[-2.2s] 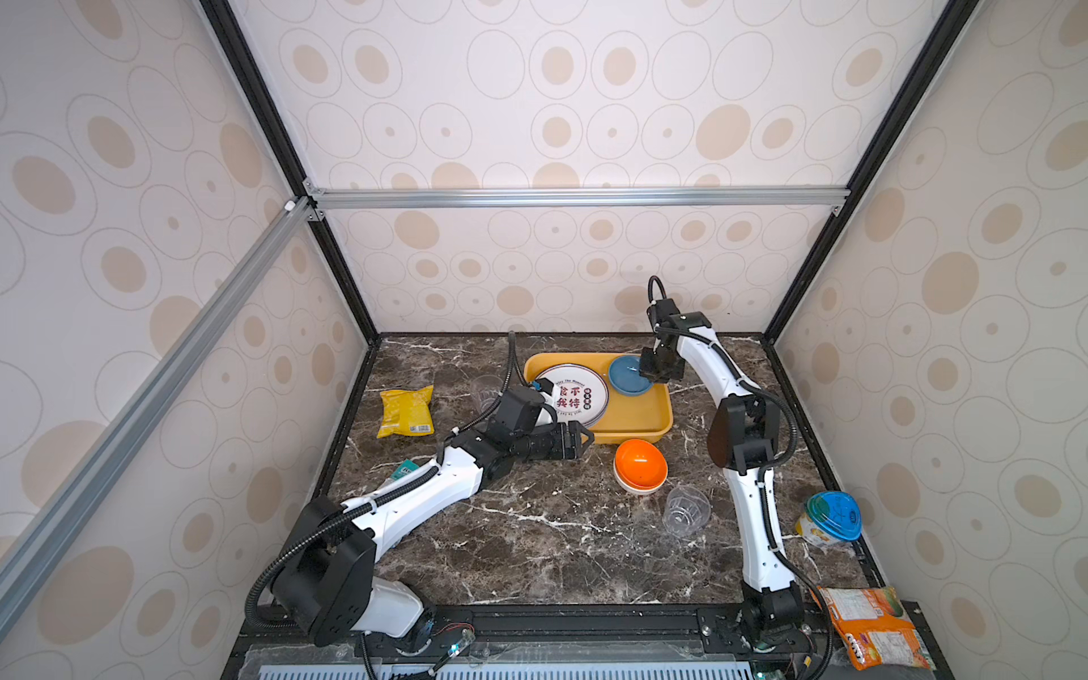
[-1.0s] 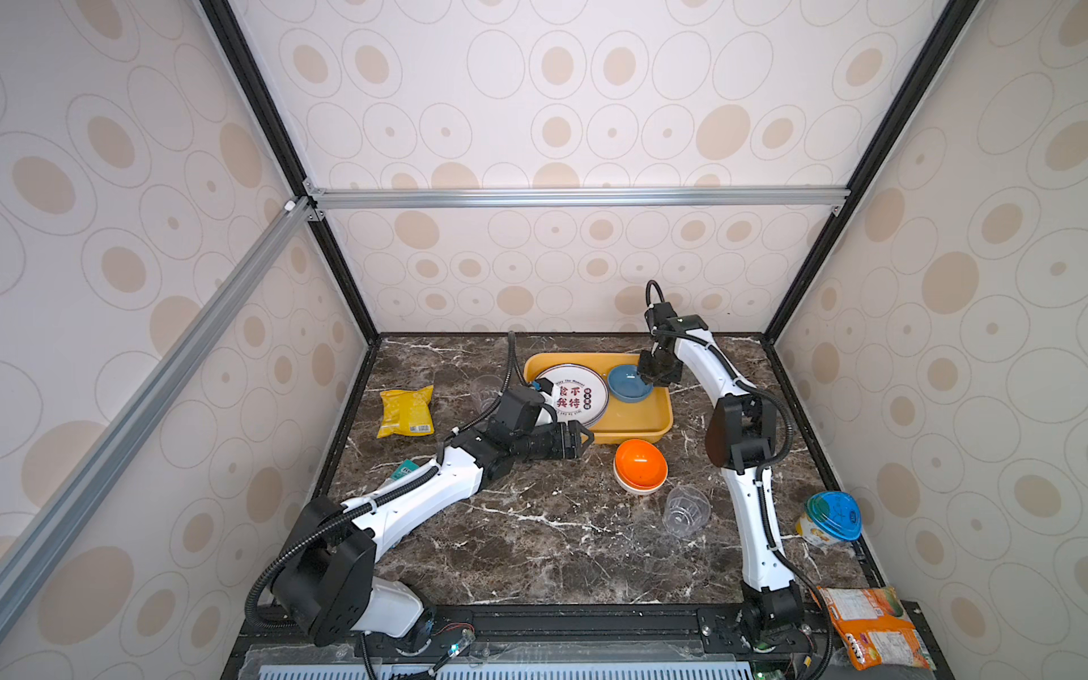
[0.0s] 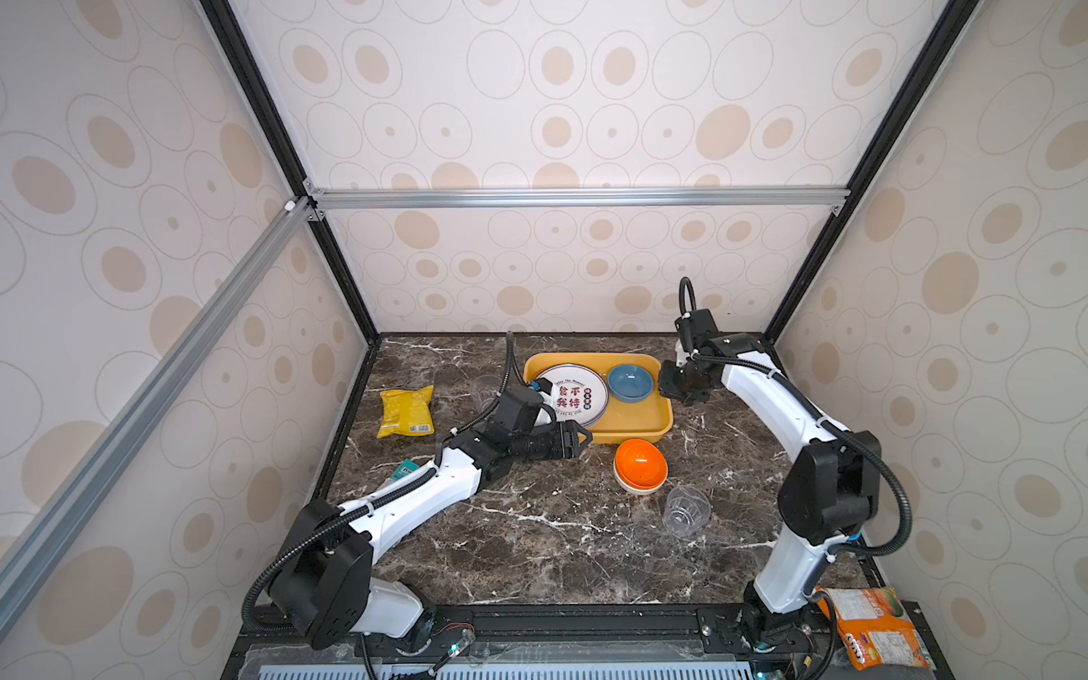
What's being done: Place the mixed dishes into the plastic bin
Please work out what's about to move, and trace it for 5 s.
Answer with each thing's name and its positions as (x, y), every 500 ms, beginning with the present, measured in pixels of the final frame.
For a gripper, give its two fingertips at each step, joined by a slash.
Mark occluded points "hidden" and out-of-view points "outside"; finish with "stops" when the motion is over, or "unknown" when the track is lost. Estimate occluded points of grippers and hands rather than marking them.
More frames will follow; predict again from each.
robot's left gripper: (565, 439)/(590, 437) (573, 449)/(597, 447) (583, 456)/(608, 456) stops
robot's right gripper: (661, 390)/(670, 393) (667, 427)/(681, 431) (659, 454)/(676, 456) (653, 461)/(670, 462) (653, 464)/(666, 465) (657, 465)/(665, 465) (659, 465)/(666, 465) (662, 462)/(665, 462) (663, 460)/(664, 460) (663, 458)/(664, 458) (665, 448)/(666, 448)

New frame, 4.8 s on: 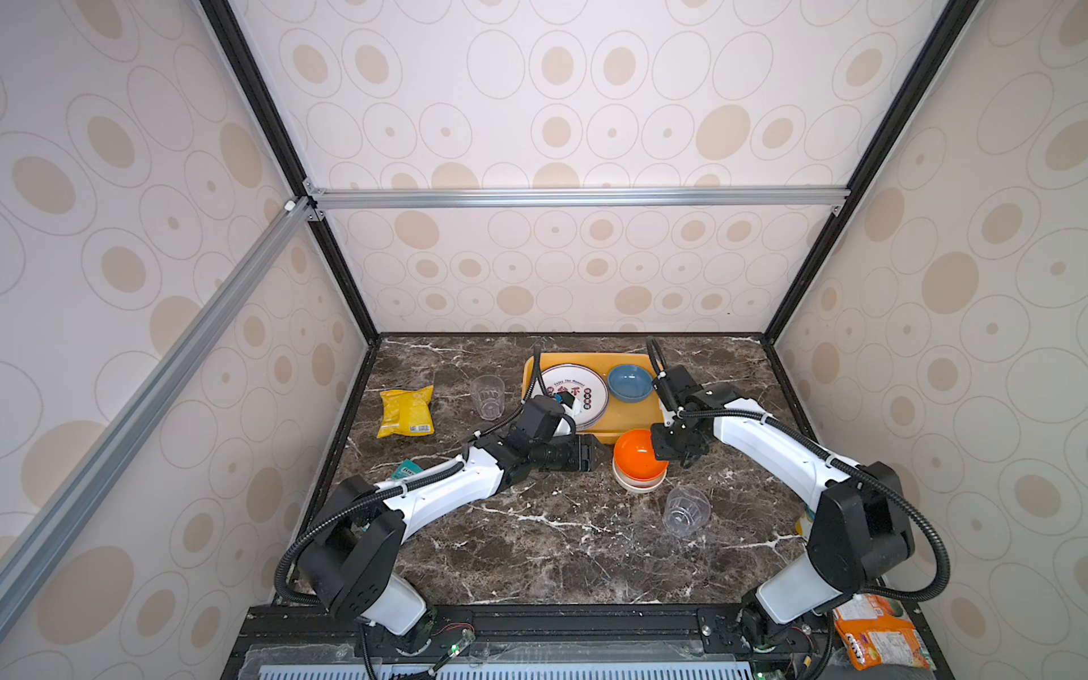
orange bowl: (639, 454) (639, 437) (635, 414) (632, 386) (632, 374) (634, 367) (632, 369) stops
robot's left gripper: (584, 455)/(609, 454) (579, 444)/(606, 444) (562, 430)/(590, 427) (547, 421)/(575, 415) (541, 417)/(568, 409) stops
robot's right gripper: (664, 453)/(665, 453) (663, 438)/(664, 438) (659, 414)/(660, 414) (655, 387)/(656, 387) (653, 373)/(654, 373) (656, 366)/(657, 367) (652, 372)/(653, 372) stops

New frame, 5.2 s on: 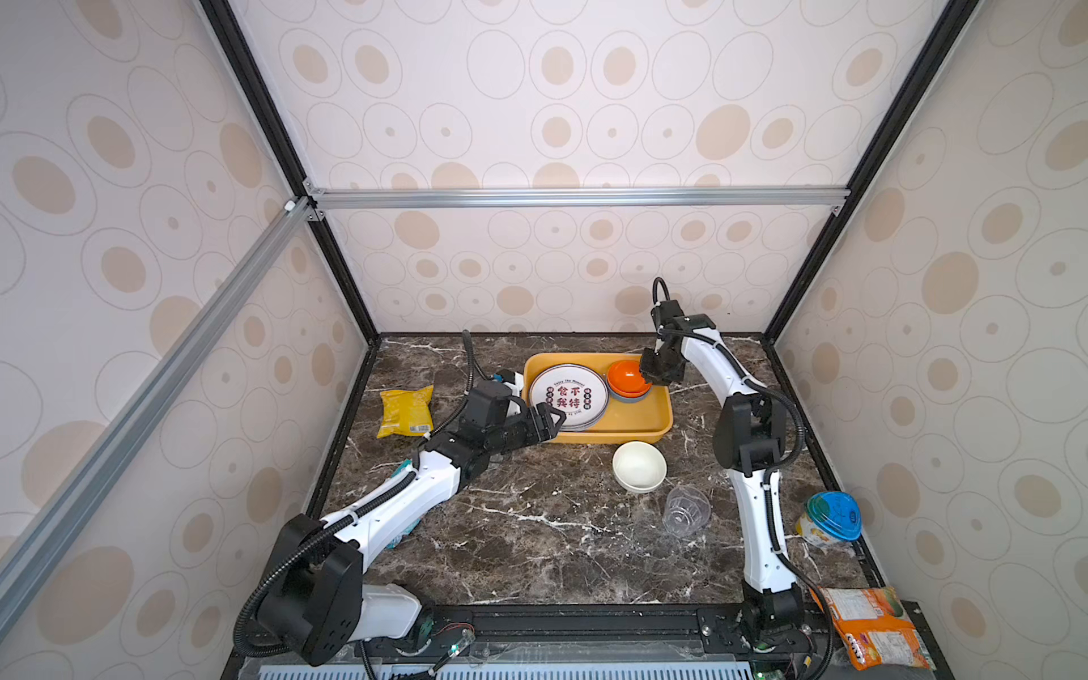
robot's left gripper: (537, 425)/(563, 415) (540, 425)/(565, 416) (547, 428)/(572, 420) (562, 444)/(588, 441) (574, 462)/(601, 463) stops
robot's right gripper: (647, 377)/(653, 379) (653, 379)/(663, 382) (661, 392)/(675, 397) (667, 421)/(682, 426) (666, 444)/(681, 449) (662, 455)/(676, 460) (659, 460)/(670, 463) (655, 465)/(664, 467) stops

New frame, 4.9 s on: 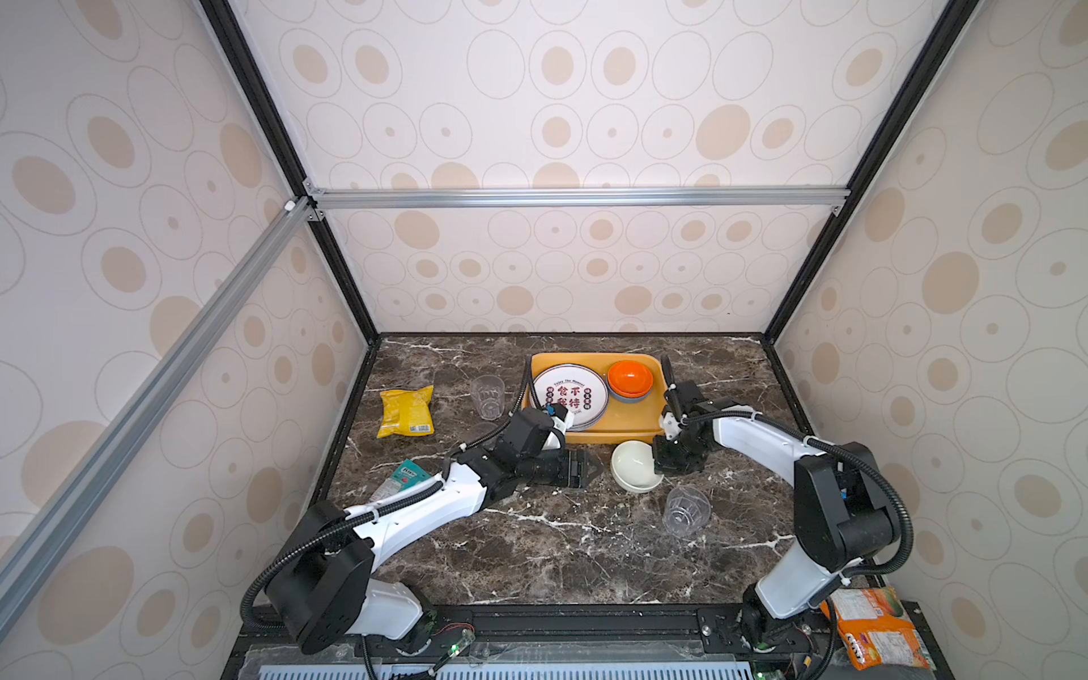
cream bowl: (637, 466) (636, 455) (636, 438) (635, 407) (635, 381) (635, 365) stops
robot's left gripper: (574, 468)/(602, 470) (569, 462)/(598, 463) (553, 453)/(584, 450) (545, 449)/(577, 441) (548, 432)/(580, 424) (546, 433)/(578, 423) (546, 433)/(578, 423) (546, 434)/(577, 424) stops
robot's right gripper: (655, 470)/(657, 471) (653, 464)/(655, 464) (654, 448)/(656, 448) (656, 408)/(658, 408) (655, 381)/(657, 381) (656, 367)/(658, 367) (652, 366)/(654, 366) (650, 370)/(652, 371) (649, 375)/(651, 375) (647, 372)/(655, 374) (651, 366)/(662, 369)

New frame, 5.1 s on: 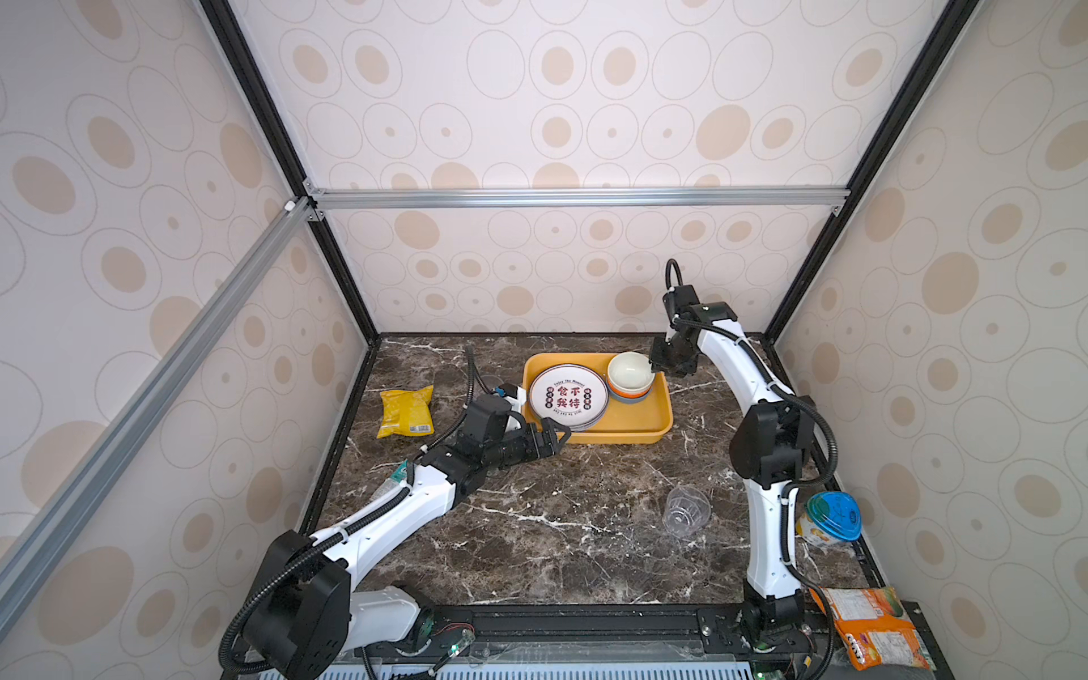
clear plastic cup: (685, 512) (685, 512) (685, 512) (685, 512) (685, 512) (685, 512) (685, 512) (686, 511) (686, 495) (681, 461) (669, 432)
robot's left gripper: (536, 441)/(568, 431) (545, 436)/(578, 431) (570, 444)/(603, 445) (591, 451)/(622, 457) (598, 454)/(629, 464) (597, 453)/(628, 463) (596, 452)/(628, 462) (596, 453)/(627, 463) (589, 455)/(622, 464) (566, 447)/(601, 452) (546, 441)/(581, 442)
robot's right gripper: (653, 367)/(665, 370) (662, 392)/(679, 398) (676, 439)/(703, 448) (692, 478)/(720, 489) (697, 501)/(721, 512) (698, 512)/(716, 520) (700, 515)/(709, 519) (705, 518)/(707, 519) (708, 506)/(709, 506) (703, 465)/(704, 466) (693, 430)/(694, 430)

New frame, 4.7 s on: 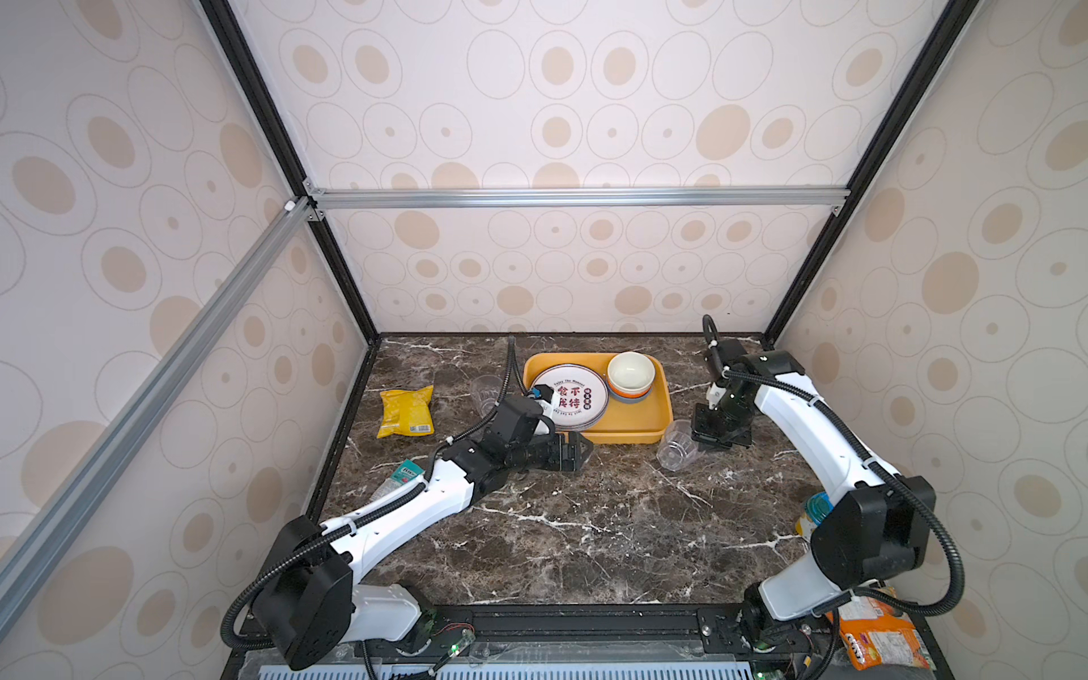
clear plastic cup: (678, 445) (664, 424) (649, 402) (639, 404) (635, 411) stops
robot's left gripper: (557, 444)/(591, 446) (538, 439)/(573, 438) (531, 442)/(566, 439) (527, 442)/(562, 438) (526, 442)/(560, 438) (526, 442)/(560, 438) (524, 444)/(558, 439) (524, 444)/(558, 439) (512, 444)/(546, 437) (488, 439)/(520, 428) (460, 441)/(490, 429)
robot's right gripper: (700, 449)/(701, 450) (687, 421)/(688, 421) (670, 398)/(671, 398) (656, 402)/(657, 402) (653, 407)/(654, 407) (646, 410)/(647, 410) (644, 411)/(646, 412) (641, 407)/(649, 408) (646, 395)/(656, 397) (633, 389)/(647, 391) (590, 398)/(604, 399)

